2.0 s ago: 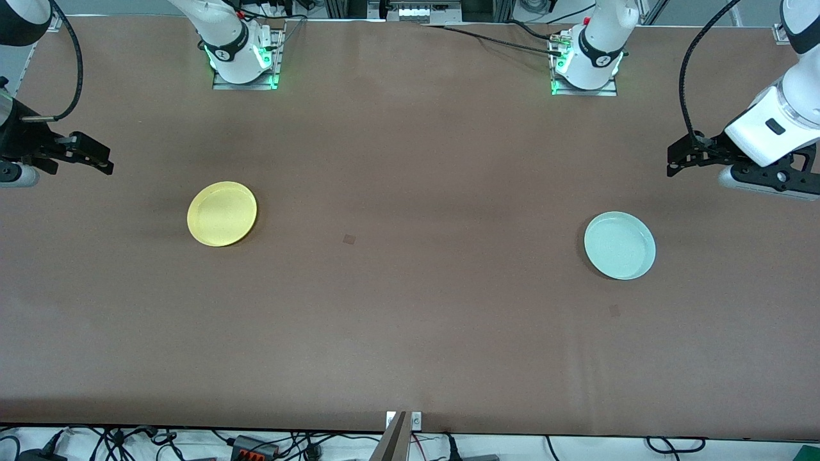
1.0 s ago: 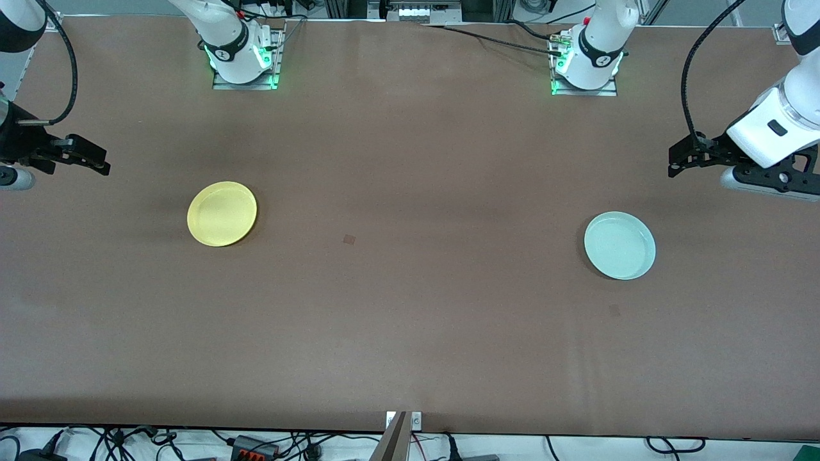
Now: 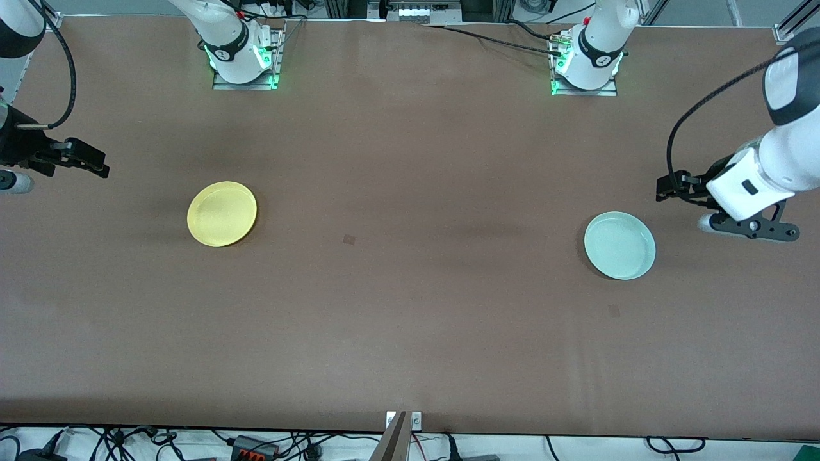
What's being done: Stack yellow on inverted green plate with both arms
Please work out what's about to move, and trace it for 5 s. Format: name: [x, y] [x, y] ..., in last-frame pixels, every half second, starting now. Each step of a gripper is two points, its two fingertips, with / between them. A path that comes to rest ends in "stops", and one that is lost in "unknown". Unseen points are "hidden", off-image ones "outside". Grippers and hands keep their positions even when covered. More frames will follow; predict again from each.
yellow plate: [222, 214] [222, 214] [222, 214] [222, 214] [222, 214] [222, 214] [222, 214] [222, 214] [223, 215] [219, 222] [219, 230]
pale green plate: [620, 246] [620, 246] [620, 246] [620, 246] [619, 246] [618, 248] [623, 257] [618, 261] [575, 257] [528, 246] [508, 237]
robot's left gripper: [659, 197]/[706, 204] [676, 218]/[716, 219] [651, 234]/[683, 238] [641, 238]/[666, 245] [642, 240]/[654, 243] [647, 243]/[648, 243] [658, 262]/[659, 262] [665, 274]/[666, 274] [618, 251]/[619, 251] [554, 229]/[555, 229] [524, 216]/[524, 216]
robot's right gripper: [54, 172]/[104, 173] [66, 180]/[114, 181] [126, 210]/[169, 208] [130, 215]/[168, 215] [155, 217]/[188, 218] [171, 214]/[199, 215] [180, 212]/[199, 213] [185, 211]/[197, 212] [191, 211]/[193, 211] [184, 216]/[185, 216] [181, 221]/[182, 221]

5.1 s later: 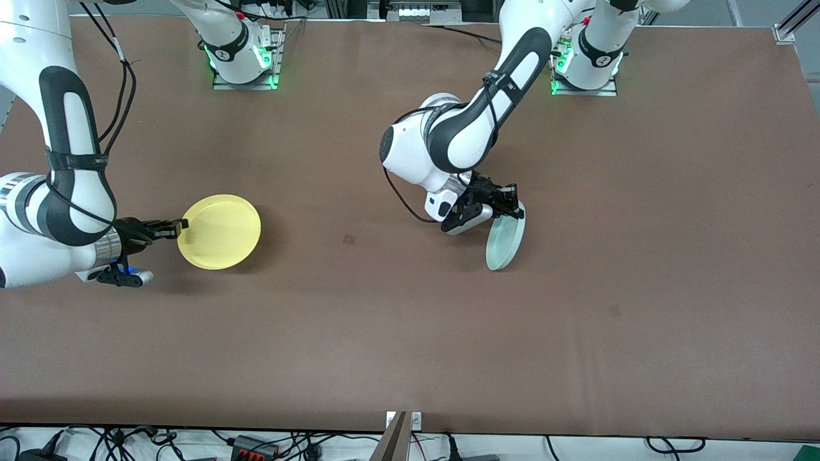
yellow plate: [219, 232] [236, 233] [254, 234] [265, 235] [272, 237] [335, 236] [396, 240] [441, 242] [444, 241] stops
pale green plate: [505, 236] [496, 234] [487, 232] [469, 233] [448, 238] [448, 238] [448, 238] [448, 238] [448, 238] hidden hidden
robot's left gripper: [522, 215]/[523, 215] [518, 212]/[521, 209] [478, 224]/[503, 212] [432, 223]/[466, 211] [424, 229]/[461, 220] [513, 249]/[558, 249] [599, 234]/[647, 238] [648, 173]/[702, 179] [670, 164]/[722, 173] [662, 173]/[712, 178] [670, 192]/[718, 195]
robot's right gripper: [185, 222]/[185, 222] [226, 224]/[226, 224] [236, 224]/[236, 224] [231, 227]/[232, 227] [236, 230]/[237, 230] [299, 228]/[299, 228] [376, 222]/[377, 223] [412, 223]/[413, 223] [416, 220]/[417, 220] [419, 218]/[420, 218] [417, 216]/[426, 220]

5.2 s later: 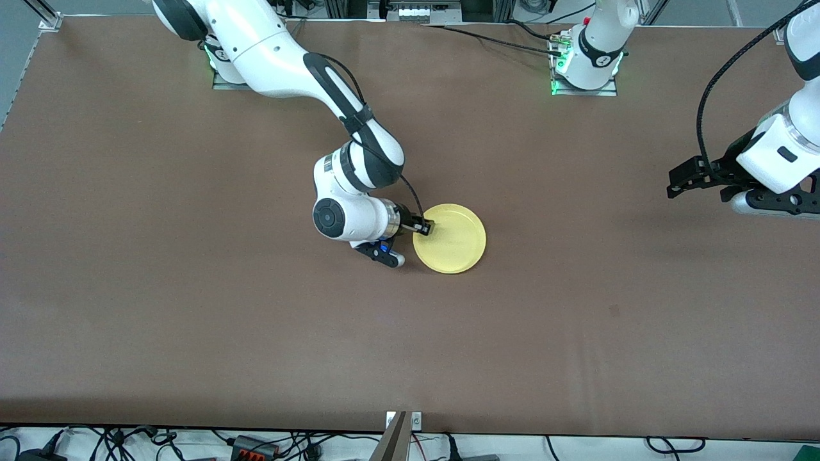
robot's left gripper: [670, 194]/[719, 198] [665, 185]/[713, 189] [653, 183]/[702, 189] stops
robot's right gripper: [413, 218]/[429, 224] [351, 235]/[387, 242] [242, 247]/[284, 249] [144, 250]/[188, 256] [54, 228]/[103, 232] [34, 193]/[86, 197] [48, 186]/[98, 189] [54, 172]/[103, 174] stops

